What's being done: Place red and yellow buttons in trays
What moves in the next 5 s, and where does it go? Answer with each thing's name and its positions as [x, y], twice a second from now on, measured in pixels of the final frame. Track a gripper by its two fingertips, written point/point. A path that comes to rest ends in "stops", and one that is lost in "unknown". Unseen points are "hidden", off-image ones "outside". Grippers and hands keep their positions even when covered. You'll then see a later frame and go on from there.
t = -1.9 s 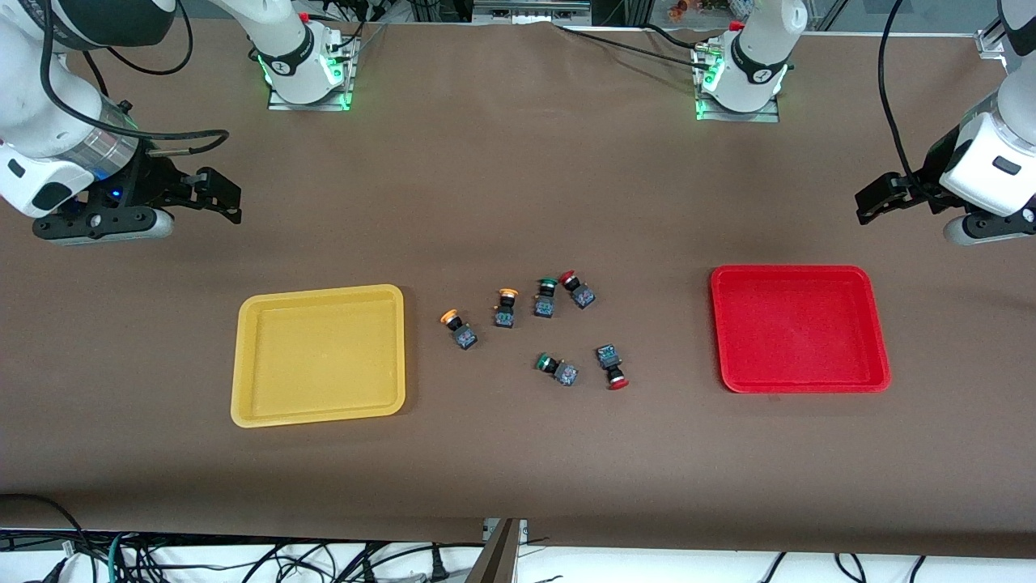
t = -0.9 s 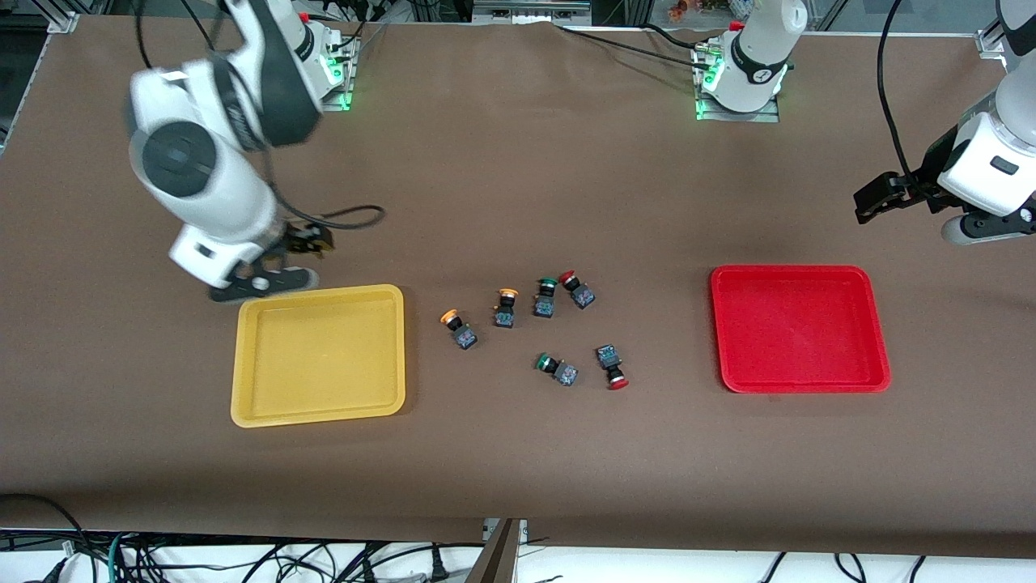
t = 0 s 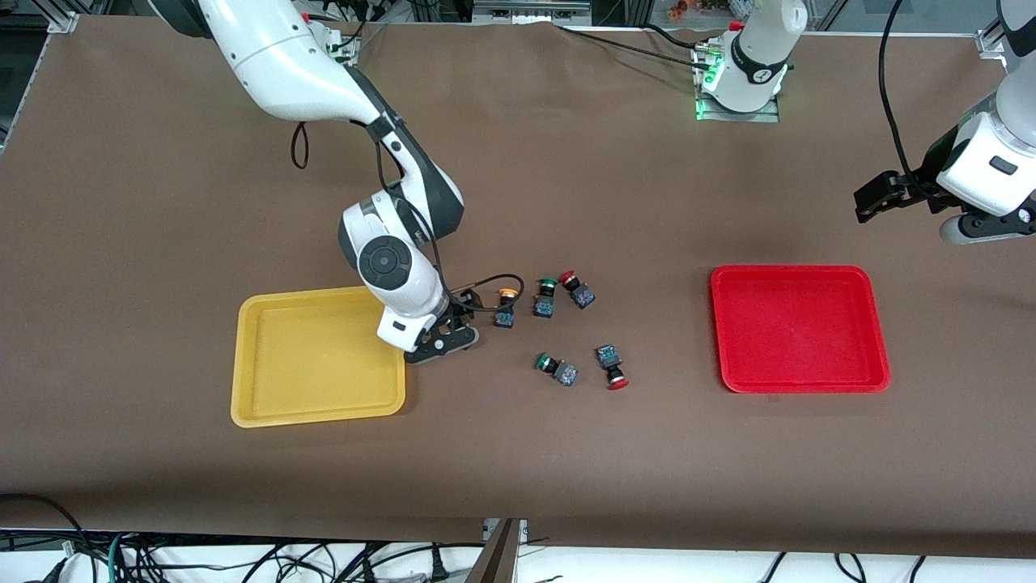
yellow push button: [460, 329] hidden hidden [382, 340] [347, 340] [328, 359] [325, 363] [325, 363] [325, 363] [325, 363] hidden
yellow push button: [505, 308] [505, 308] [505, 308] [505, 308] [505, 308] [505, 308] [505, 308] [505, 308] [505, 308] [500, 306] [415, 324]
robot's left gripper: [860, 216]/[926, 207] [860, 216]/[926, 207] [860, 216]/[927, 207] [864, 214]/[931, 206] [864, 213]/[931, 205] [863, 211]/[930, 204] [838, 209]/[902, 203] [743, 293]/[795, 289] [663, 364]/[706, 357] [599, 365]/[641, 356] [607, 366]/[632, 360]
robot's right gripper: [426, 330]/[467, 315] [439, 341]/[479, 325] [455, 340]/[473, 332] [404, 339]/[423, 332] [327, 357]/[347, 349] [314, 363]/[358, 349] [409, 325]/[453, 326] [486, 307]/[526, 315] [492, 307]/[524, 313] [493, 309]/[511, 310] [399, 332]/[420, 330]

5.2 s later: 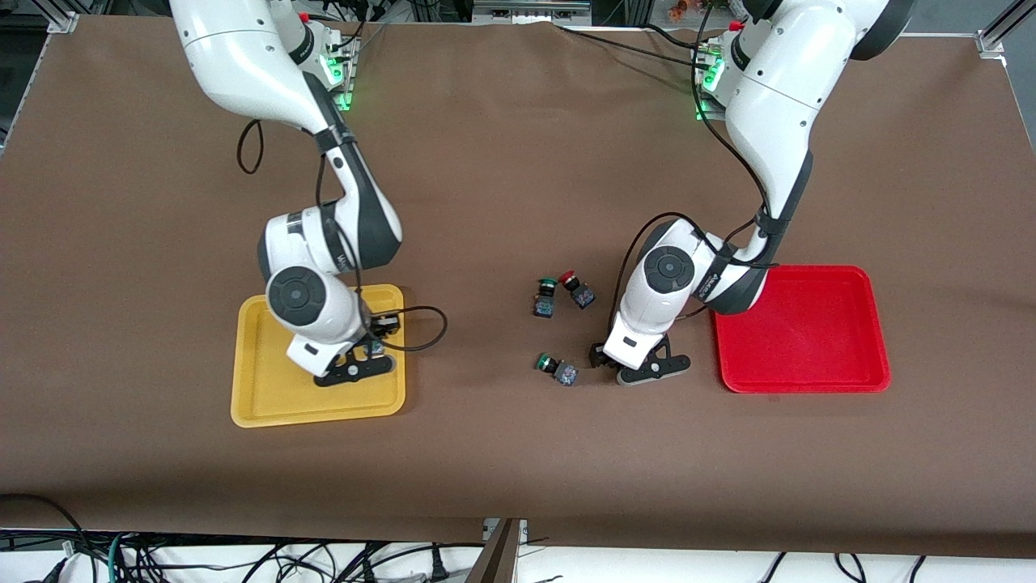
yellow push button: [380, 332] [364, 339] stops
red push button: [612, 366] [616, 368] [624, 374] [623, 374] [644, 368] [726, 336] [779, 315] stops
robot's left gripper: [609, 365]/[629, 361] [619, 369]/[632, 366] [621, 373]/[648, 366] [609, 376]/[641, 366] [627, 371]/[646, 366] [742, 330]/[765, 332] [755, 314]/[795, 319] [649, 310]/[695, 297] [565, 316]/[598, 291] [567, 307]/[596, 286] [585, 300]/[599, 290]
robot's right gripper: [364, 338]/[385, 334] [340, 342]/[370, 335] [315, 354]/[362, 345] [259, 286]/[314, 277] [192, 218]/[252, 209] [176, 215]/[235, 206] [171, 214]/[230, 204] [161, 219]/[223, 209] [153, 222]/[216, 213] stops

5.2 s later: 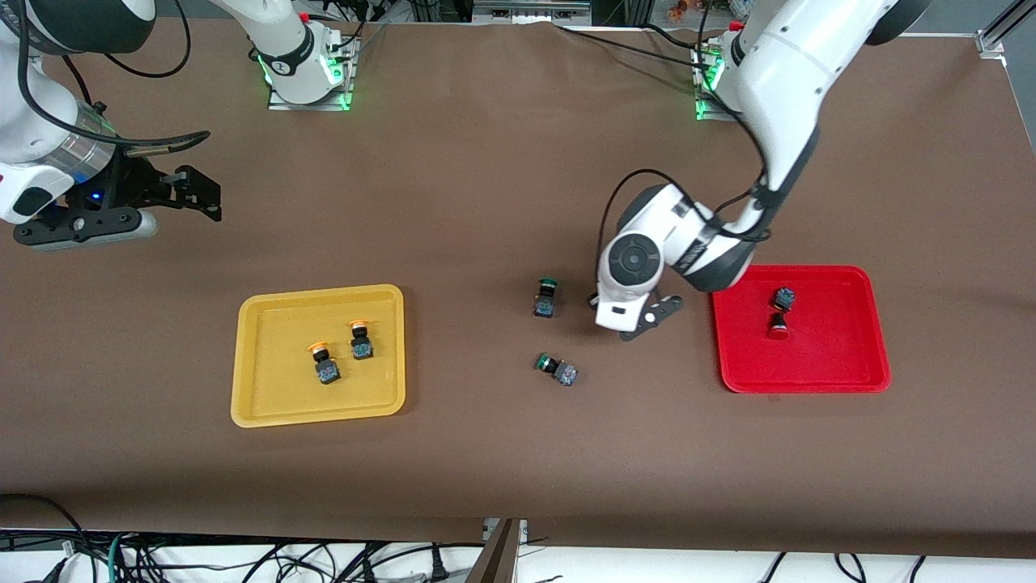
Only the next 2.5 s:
red push button: hidden [733, 285] [842, 324] [830, 335] stops
robot's left gripper: [610, 296]/[626, 285] [733, 292]/[755, 288] [830, 329]/[850, 334] [825, 333]/[870, 349] [919, 256]/[990, 270] [922, 241]/[989, 246]

